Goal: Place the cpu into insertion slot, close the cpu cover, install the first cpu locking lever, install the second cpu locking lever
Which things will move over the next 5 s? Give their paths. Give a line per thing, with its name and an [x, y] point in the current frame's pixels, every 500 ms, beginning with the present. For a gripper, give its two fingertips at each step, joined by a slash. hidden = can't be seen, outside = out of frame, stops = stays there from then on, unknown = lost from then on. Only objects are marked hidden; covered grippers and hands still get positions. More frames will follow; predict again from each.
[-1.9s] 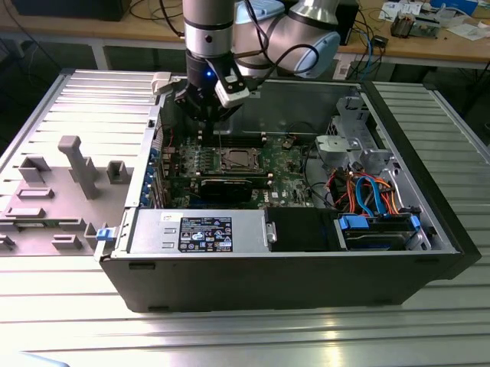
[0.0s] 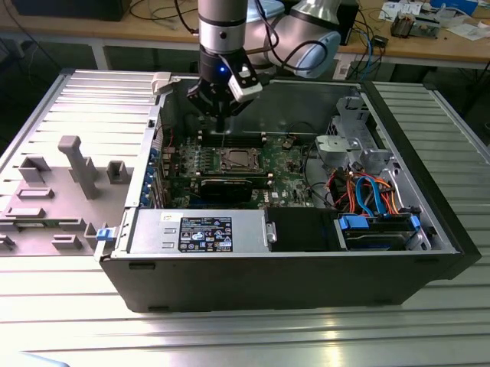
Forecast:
metal CPU locking lever: [224, 138] [227, 138] [230, 139] [233, 140] stops
gripper: [219, 134]/[218, 134] [222, 136]/[222, 136] [223, 136]/[223, 136] [224, 137]/[223, 137] [224, 137]/[224, 137] [224, 137]/[224, 137] [224, 137]/[224, 137] [225, 137]/[225, 137] [227, 139]/[227, 139] [229, 140]/[229, 140] [231, 141]/[231, 141]

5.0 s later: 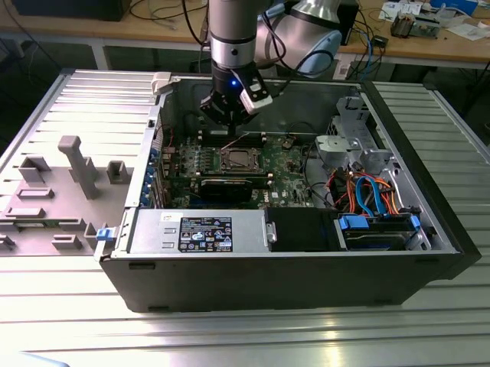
gripper: [231, 141]/[231, 141] [233, 141]/[232, 141] [235, 141]/[234, 141] [236, 142]/[236, 142] [238, 142]/[237, 142] [240, 143]/[240, 143] [241, 143]/[241, 143] [243, 144]/[243, 144] [244, 146]/[244, 146] stops

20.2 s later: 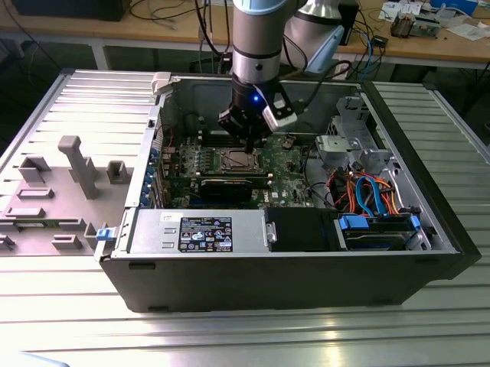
gripper: [249, 155]/[249, 155] [249, 158]/[249, 158] [249, 158]/[249, 158] [249, 158]/[249, 158] [250, 159]/[249, 159] [250, 161]/[249, 161] [250, 162]/[250, 162] [250, 162]/[250, 162] [250, 163]/[250, 163] [250, 166]/[250, 166] [247, 165]/[246, 165]

